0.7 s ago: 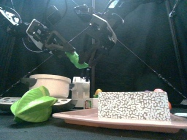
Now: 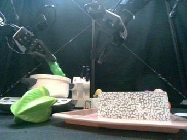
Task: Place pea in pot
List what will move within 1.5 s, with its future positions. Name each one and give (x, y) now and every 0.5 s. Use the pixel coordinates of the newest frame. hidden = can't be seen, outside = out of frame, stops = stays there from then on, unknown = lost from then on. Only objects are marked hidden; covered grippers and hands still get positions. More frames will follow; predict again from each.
green pea pod: (56, 69) (49, 72) (50, 77) (49, 80)
robot's left gripper: (50, 56) (43, 58) (46, 67) (46, 66)
robot's right gripper: (100, 51) (111, 57) (115, 64) (116, 66)

